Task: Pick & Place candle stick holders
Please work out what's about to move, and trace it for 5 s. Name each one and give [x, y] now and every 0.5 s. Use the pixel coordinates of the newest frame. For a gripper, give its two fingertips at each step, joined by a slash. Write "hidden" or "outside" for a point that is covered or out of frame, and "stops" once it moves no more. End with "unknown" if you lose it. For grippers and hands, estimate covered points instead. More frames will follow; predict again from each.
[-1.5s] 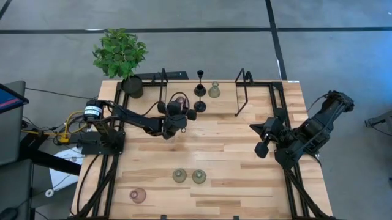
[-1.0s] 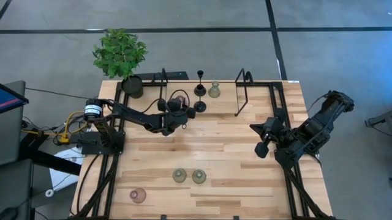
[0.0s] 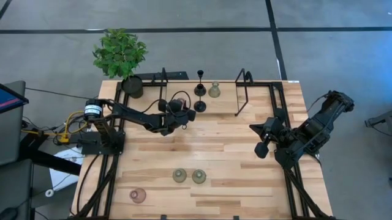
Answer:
left gripper: [178, 100]/[184, 102] [177, 99]/[184, 101] [176, 98]/[183, 101] [175, 98]/[183, 101] [172, 98]/[179, 101] [179, 106]/[184, 108] [183, 110]/[186, 112] [181, 108]/[185, 110] stops

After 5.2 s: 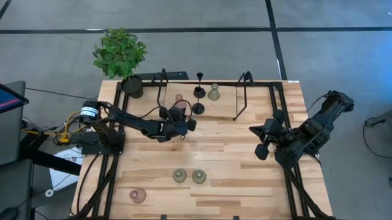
left gripper: [181, 109]/[184, 111] [177, 123]/[179, 124] [172, 136]/[173, 137] [168, 149]/[168, 150] [154, 160]/[154, 161] [136, 176]/[136, 177] [129, 179]/[129, 180] [130, 172]/[130, 174] [129, 166]/[129, 167] [132, 162]/[132, 163] [149, 154]/[149, 155]
right gripper: [249, 128]/[249, 129] [248, 129]/[248, 130] [247, 129]/[247, 131] [246, 130]/[246, 132] [240, 138]/[240, 140] [236, 136]/[236, 138] [233, 136]/[233, 138] [230, 140]/[230, 142] [230, 140]/[230, 141] [229, 135]/[229, 137] [229, 134]/[229, 136]

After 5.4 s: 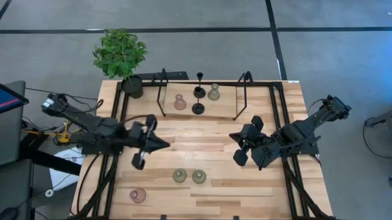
left gripper: [170, 144]/[170, 145] [174, 145]/[173, 147] [161, 160]/[160, 162] [148, 175]/[146, 177] [138, 188]/[135, 192] [138, 191]/[133, 198] [138, 190]/[133, 198] [138, 190]/[134, 197] [139, 189]/[135, 196] [140, 186]/[136, 193] [143, 181]/[139, 187]

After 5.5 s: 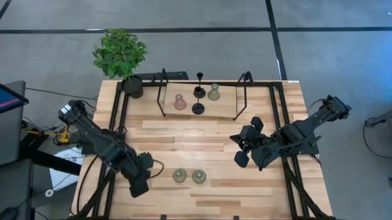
pink glass candle holder: hidden hidden [179, 119] hidden hidden hidden [182, 82] [182, 87] [181, 93] [184, 92] [185, 92]
left gripper: [146, 175]/[142, 181] [162, 147]/[157, 153] [178, 120]/[173, 124] [182, 102]/[176, 106] [182, 87]/[177, 91] [183, 72]/[178, 76] [185, 78]/[179, 81] [185, 82]/[179, 86] [184, 89]/[178, 91] [187, 87]/[181, 90] [189, 84]/[180, 86]
right gripper: [230, 136]/[230, 137] [239, 135]/[239, 136] [249, 134]/[249, 135] [252, 133]/[252, 135] stops

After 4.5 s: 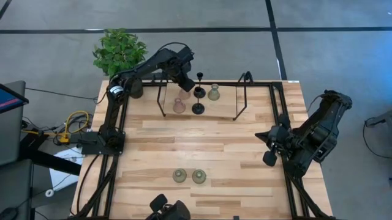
left gripper: [187, 87]/[181, 90] [189, 84]/[180, 86] [186, 79]/[179, 82] [177, 103]/[173, 106] [168, 127]/[167, 129] [155, 140]/[154, 142] [144, 147]/[143, 149] [143, 153]/[142, 154] [144, 153]/[143, 154] [154, 157]/[153, 159] [167, 165]/[167, 167]
right gripper: [255, 133]/[255, 135] [255, 133]/[255, 135] [255, 133]/[255, 135] [252, 136]/[252, 138] [249, 139]/[249, 141] [229, 146]/[229, 148] [214, 152]/[214, 154] [213, 153]/[213, 155] [206, 155]/[207, 157] [203, 154]/[204, 156] [205, 150]/[205, 152]

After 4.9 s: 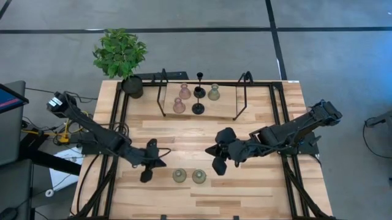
green glass candle holder: [179, 175] [179, 175] [179, 175] [179, 175] [179, 175] [179, 175] [180, 172] [184, 160] [192, 142] [206, 125] [217, 113]
left gripper: [167, 164]/[166, 166] [171, 167]/[170, 171] [177, 169]/[175, 178] [180, 166]/[179, 179] [183, 168]/[181, 180] [185, 170]/[184, 181] [186, 168]/[186, 175] [189, 154]/[189, 161] [196, 135]/[198, 142] [209, 118]/[212, 124] [219, 106]/[224, 111]
right gripper: [205, 150]/[205, 152] [206, 151]/[206, 153] [205, 151]/[205, 152] [205, 151]/[205, 152] [205, 151]/[205, 152] [205, 152]/[205, 154] [206, 153]/[206, 154] [208, 152]/[208, 154] [216, 149]/[216, 151] [229, 144]/[229, 146] [239, 140]/[239, 142]

